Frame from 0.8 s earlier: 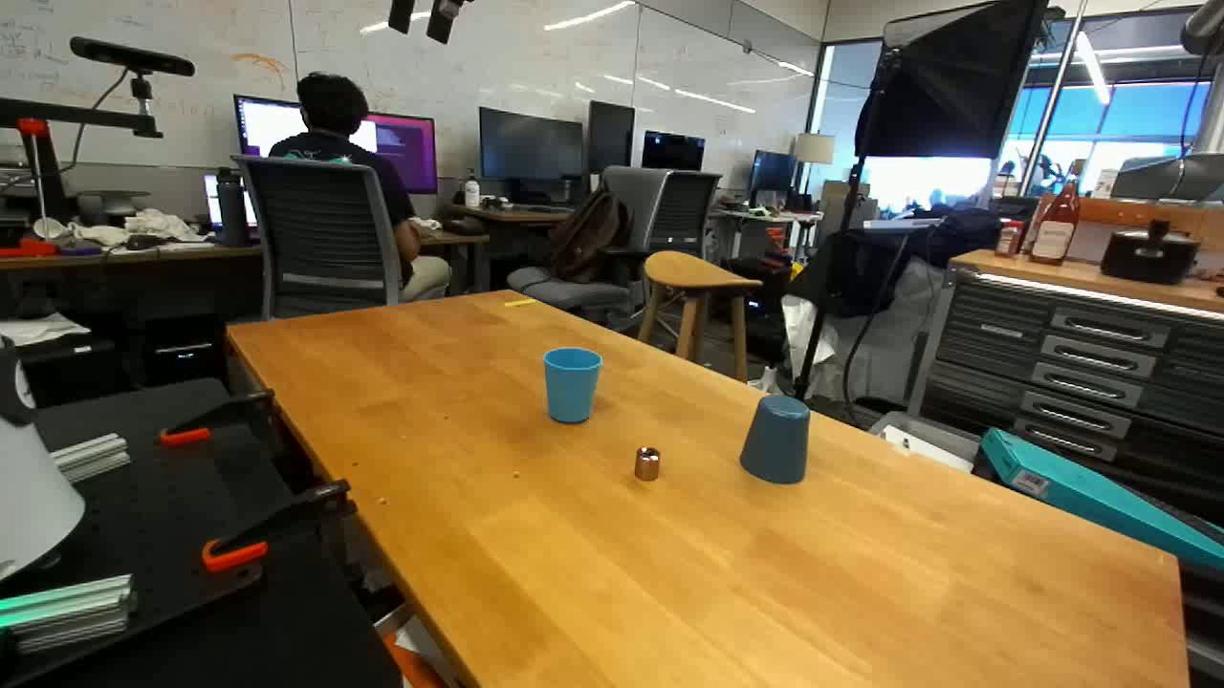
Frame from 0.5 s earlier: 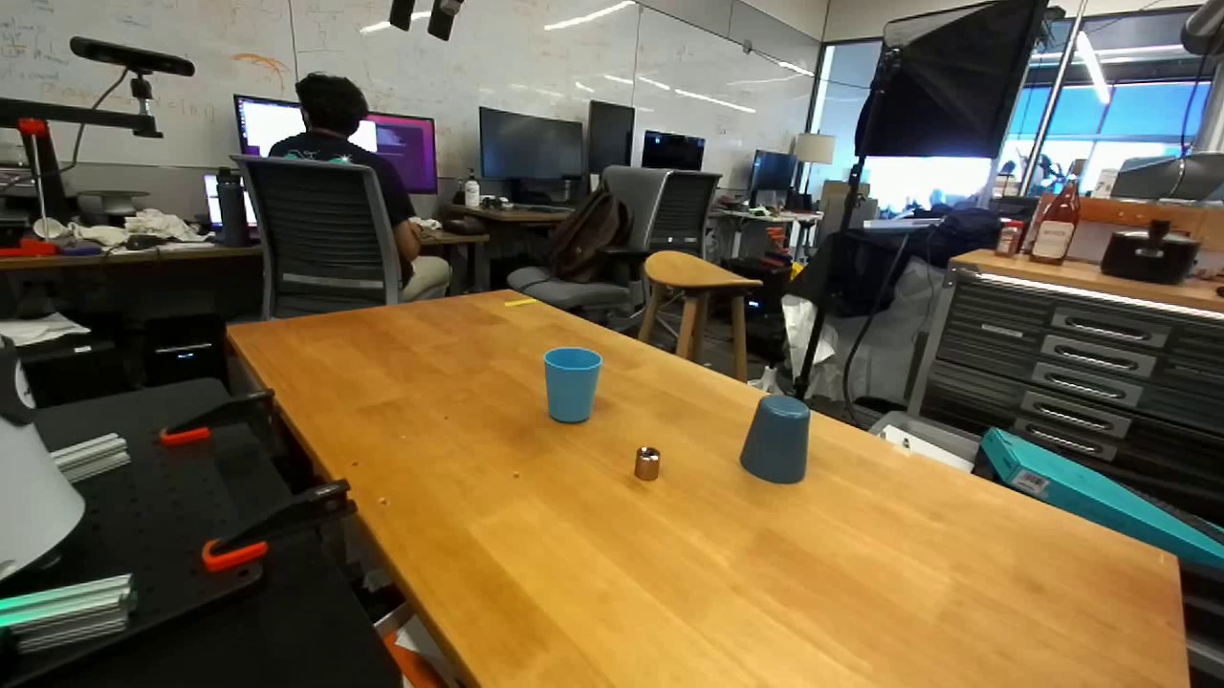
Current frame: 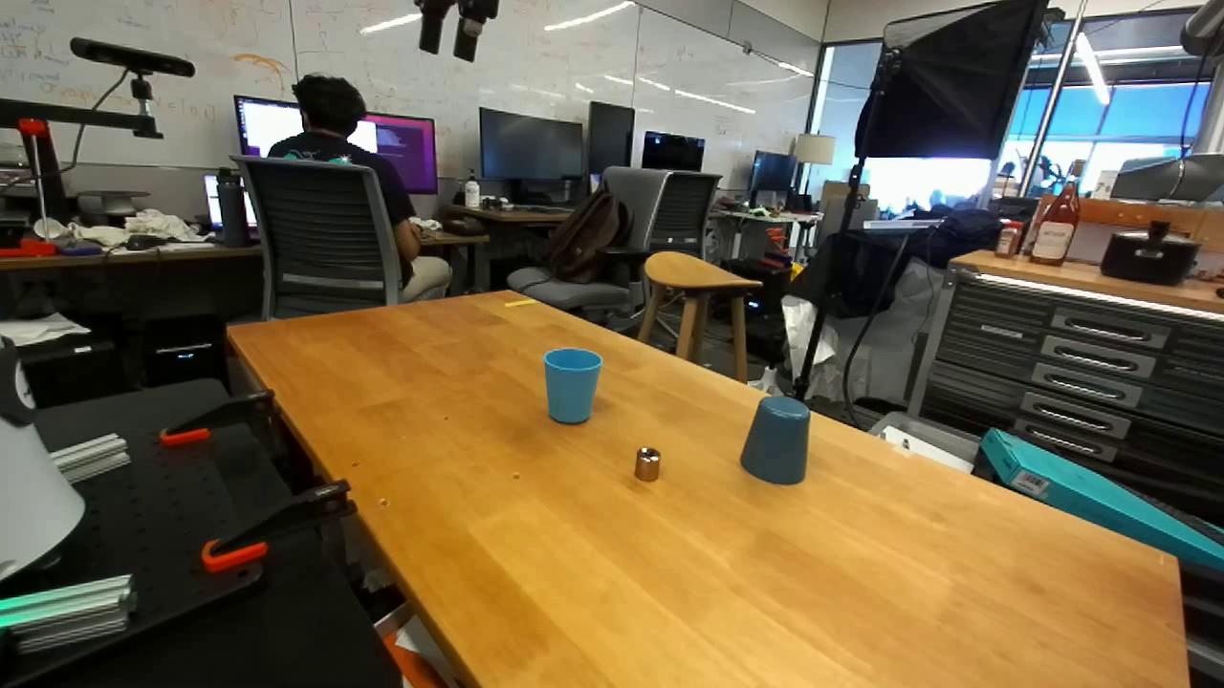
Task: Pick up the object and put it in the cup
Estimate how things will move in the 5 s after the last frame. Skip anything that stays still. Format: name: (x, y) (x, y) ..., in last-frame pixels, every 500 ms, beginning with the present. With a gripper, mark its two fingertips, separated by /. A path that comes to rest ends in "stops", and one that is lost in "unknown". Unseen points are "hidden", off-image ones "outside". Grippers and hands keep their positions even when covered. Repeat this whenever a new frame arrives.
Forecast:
small shiny metal cylinder: (646, 462) (646, 462) (646, 462) (646, 462) (646, 462) (647, 458) (646, 450) (645, 442) stops
gripper: (465, 59)/(432, 53) (601, 180)/(579, 171) (643, 338)/(634, 320) (652, 420)/(652, 398) (644, 470)/(651, 447) (655, 476)/(658, 462) (654, 475)/(658, 465) (652, 419)/(654, 409) (632, 324)/(632, 318) (641, 327)/(642, 311) (639, 393)/(641, 370)

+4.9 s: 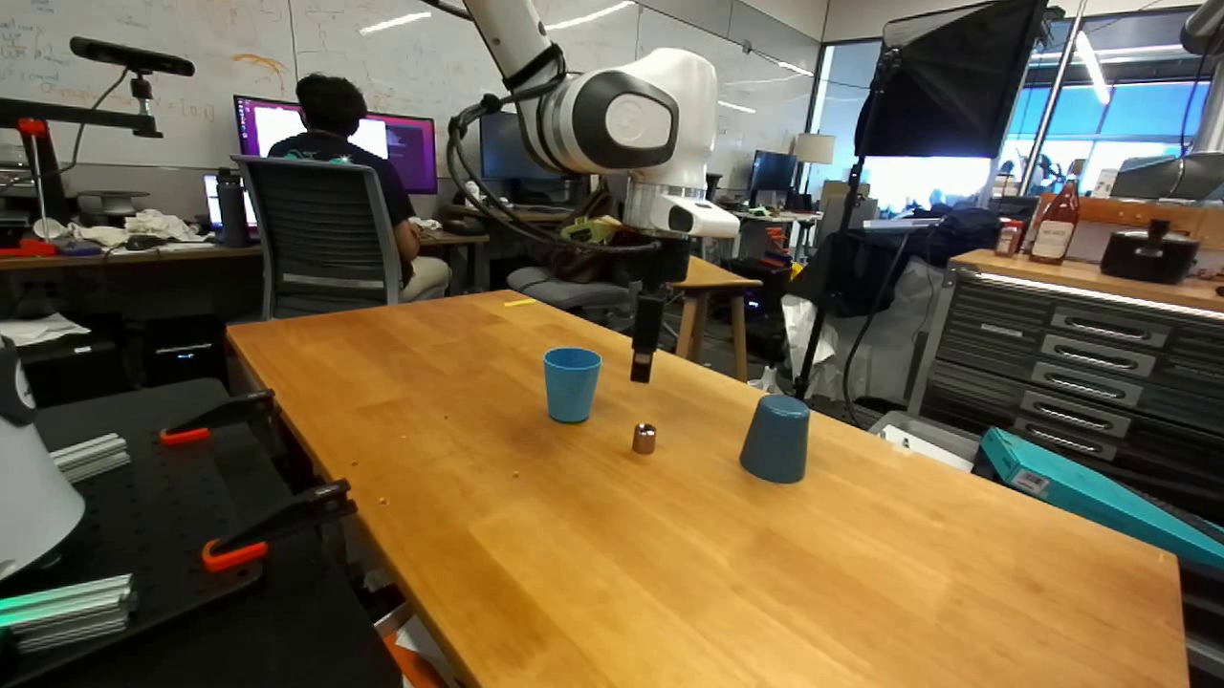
small shiny metal cylinder: (645, 438) (645, 438) (646, 439) (647, 437) (651, 389) (616, 313) (581, 324) (579, 363) (579, 390) hidden hidden
gripper: (641, 383)/(643, 361) (634, 436)/(639, 410) (642, 459)/(648, 436) (646, 457)/(648, 448) (658, 406)/(659, 397) (613, 324)/(612, 317) (583, 338)/(583, 332) (577, 377)/(578, 370) (577, 391)/(578, 382) (586, 372)/(586, 370) (600, 316)/(599, 313)

